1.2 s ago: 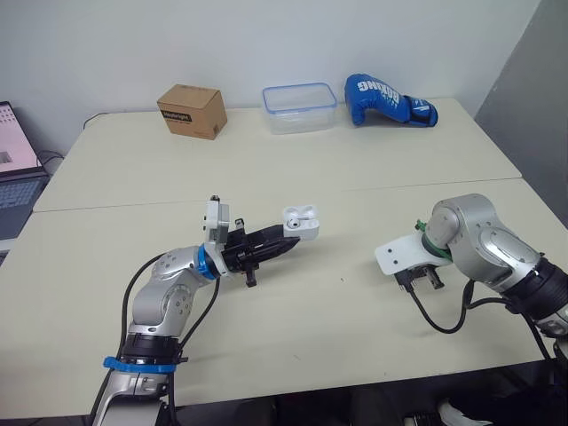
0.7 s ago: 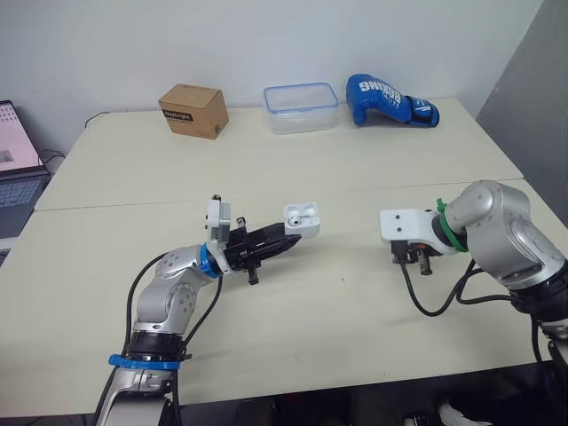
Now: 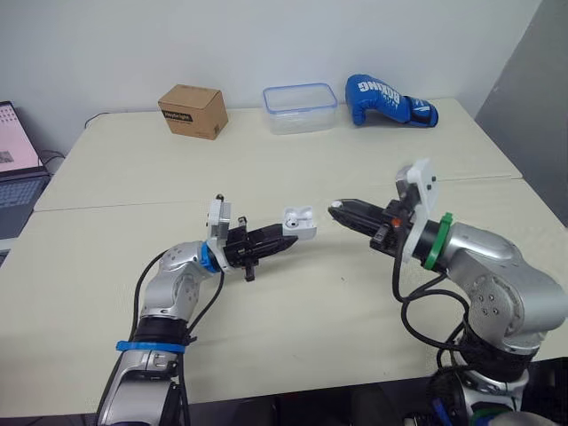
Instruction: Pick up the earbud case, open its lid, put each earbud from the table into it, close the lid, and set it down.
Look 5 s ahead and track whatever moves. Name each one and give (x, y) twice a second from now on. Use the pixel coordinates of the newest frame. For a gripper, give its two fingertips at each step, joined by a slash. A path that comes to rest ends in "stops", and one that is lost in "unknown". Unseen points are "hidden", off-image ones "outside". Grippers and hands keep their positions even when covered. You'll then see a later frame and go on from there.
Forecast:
white earbud case: (299, 223) (302, 221) (304, 219) (304, 217) (304, 217) (303, 219) (302, 222) (305, 224) (303, 215) (312, 215) (314, 222)
white earbud: (336, 205) (313, 209) (313, 209) (311, 215) (312, 216) (312, 218) (310, 220) hidden hidden hidden hidden
left gripper: (298, 237)/(294, 226) (302, 235)/(296, 224) (303, 233)/(297, 222) (303, 232)/(297, 220) (303, 232)/(297, 221) (301, 234)/(296, 222) (300, 237)/(295, 225) (303, 235)/(297, 223) (303, 224)/(297, 214) (313, 221)/(307, 215) (315, 225)/(311, 221)
right gripper: (328, 209)/(334, 202) (305, 214)/(311, 206) (306, 213)/(311, 205) (302, 221)/(313, 205) (323, 186)/(330, 174) (319, 187)/(321, 184) (296, 206)/(298, 203) (298, 206)/(300, 203) (325, 193)/(327, 191) (357, 206)/(358, 203) (373, 228)/(374, 225)

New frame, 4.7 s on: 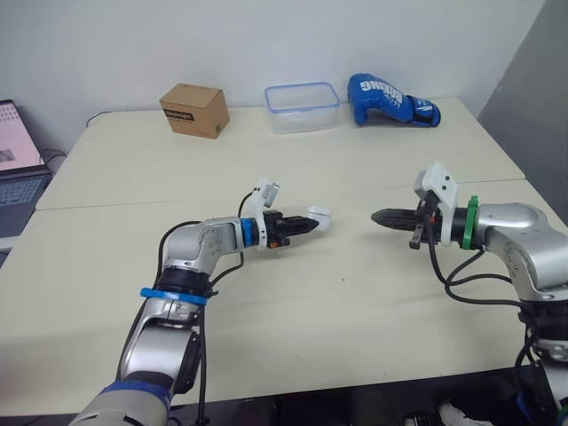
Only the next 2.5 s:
white earbud case: (319, 218) (311, 224) (306, 224) (298, 225) (302, 225) (308, 225)
left gripper: (319, 223)/(314, 217) (312, 227)/(309, 223) (315, 232)/(311, 226) (289, 241)/(278, 232) (252, 264)/(227, 250) (240, 278)/(209, 265)
right gripper: (371, 217)/(372, 215) (374, 234)/(375, 232) (369, 234)/(371, 232) (362, 239)/(364, 236) (359, 260)/(361, 257) (362, 283)/(363, 280)

